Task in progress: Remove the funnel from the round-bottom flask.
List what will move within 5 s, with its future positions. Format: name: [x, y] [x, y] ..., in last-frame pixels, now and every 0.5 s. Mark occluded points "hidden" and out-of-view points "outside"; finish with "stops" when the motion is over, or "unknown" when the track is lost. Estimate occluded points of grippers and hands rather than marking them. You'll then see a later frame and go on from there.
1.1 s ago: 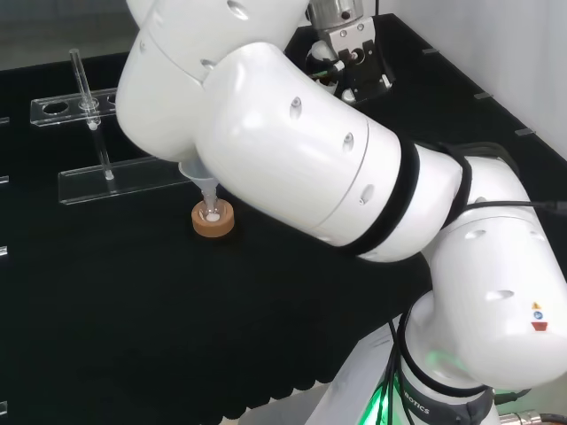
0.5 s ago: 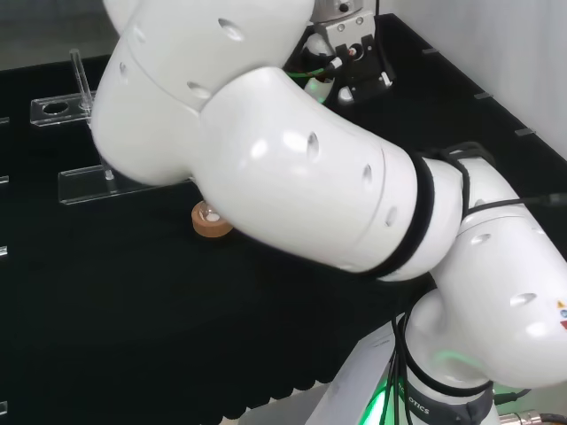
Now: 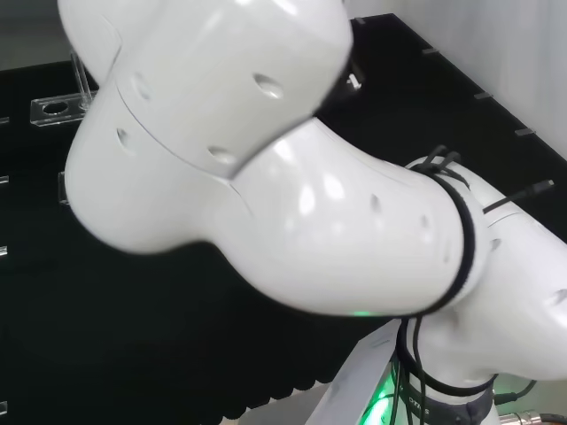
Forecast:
robot's hand: [265, 82] [225, 100] [199, 128] [192, 138] [196, 141] [196, 147] [193, 156] [190, 160] [194, 165] [204, 166] [204, 164]

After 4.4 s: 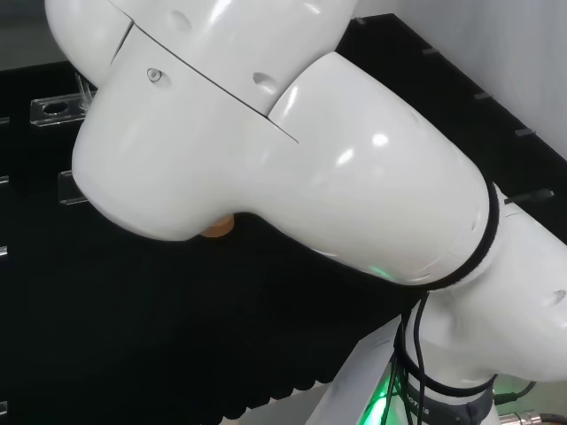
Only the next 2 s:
robot's hand: [196, 166] [205, 166] [208, 150] [206, 127] [206, 101]

